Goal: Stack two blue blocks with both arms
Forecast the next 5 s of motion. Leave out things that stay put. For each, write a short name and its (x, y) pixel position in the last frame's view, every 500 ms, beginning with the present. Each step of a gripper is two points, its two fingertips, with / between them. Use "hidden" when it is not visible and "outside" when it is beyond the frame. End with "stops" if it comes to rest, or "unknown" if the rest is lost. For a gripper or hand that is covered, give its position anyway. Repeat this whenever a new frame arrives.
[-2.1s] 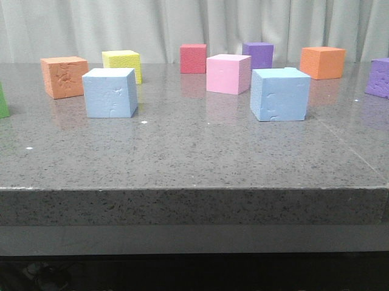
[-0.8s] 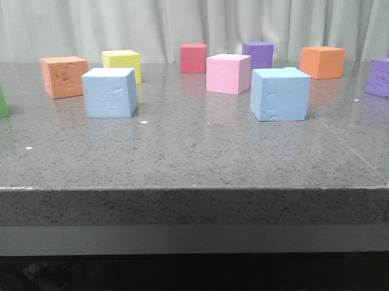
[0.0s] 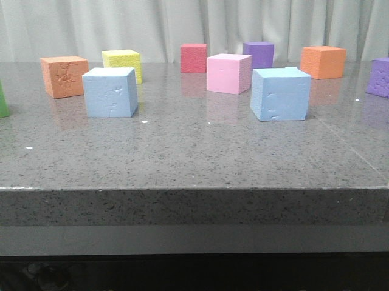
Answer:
light blue foam block: (280, 95) (280, 95) (280, 95) (280, 95) (281, 94) (281, 94) (270, 79) (236, 54) (224, 93) (210, 97) (209, 98)
robot's right gripper: outside outside outside (283, 13)/(332, 18) (259, 56)/(303, 58) (255, 85)/(296, 88) (256, 58)/(289, 56) (221, 51)/(230, 43) (212, 93)/(213, 81) (198, 96)/(199, 84) (196, 94)/(198, 78)

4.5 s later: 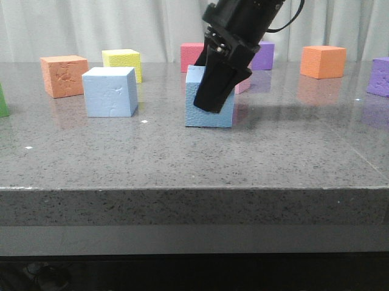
light blue foam block: (110, 92) (110, 92) (110, 92) (110, 92) (110, 92) (110, 92) (110, 92) (110, 92) (111, 87) (117, 65) (177, 9)
robot's left gripper: outside outside outside outside outside outside outside (85, 55)/(128, 55) (95, 92)/(133, 93) (105, 64)/(132, 66) (173, 1)/(183, 4)
robot's right gripper: (198, 96)/(199, 84) (196, 94)/(198, 78) outside outside outside outside stops

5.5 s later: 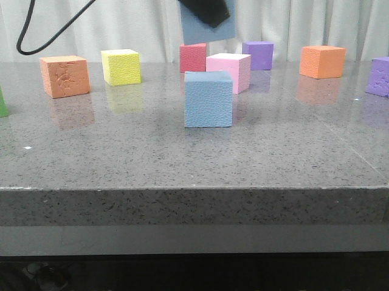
light blue foam block: (207, 16) (205, 45) (209, 44) (208, 48) (206, 53) stops
robot's left gripper: (204, 3)/(206, 14) (204, 38)/(205, 49) (211, 35)/(210, 47) (209, 35)/(208, 49) (209, 37)/(208, 51) (207, 11)/(207, 25) outside outside outside outside outside

